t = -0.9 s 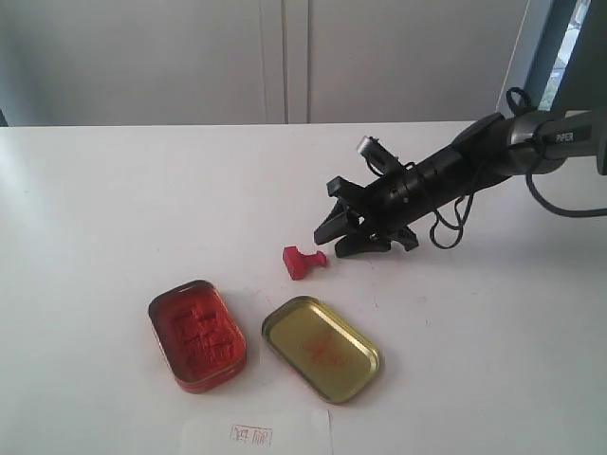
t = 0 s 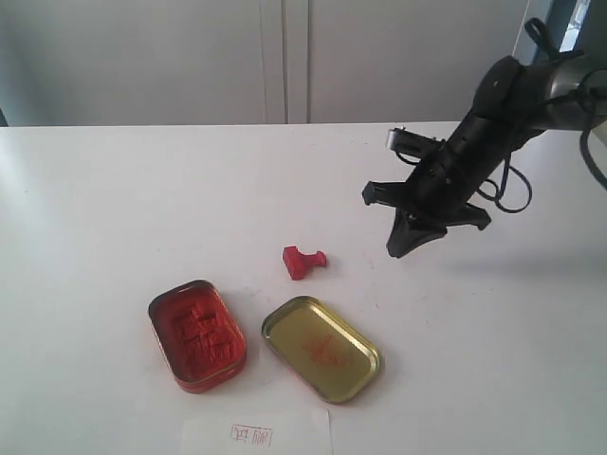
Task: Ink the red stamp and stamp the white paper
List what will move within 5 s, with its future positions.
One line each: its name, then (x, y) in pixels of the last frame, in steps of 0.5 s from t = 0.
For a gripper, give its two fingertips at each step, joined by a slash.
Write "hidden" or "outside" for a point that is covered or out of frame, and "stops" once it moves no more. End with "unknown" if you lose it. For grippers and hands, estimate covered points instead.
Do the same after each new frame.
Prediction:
robot's right gripper: (385, 256)/(385, 256) (450, 269)/(451, 269) (541, 268)/(541, 268) outside outside outside outside outside outside outside outside

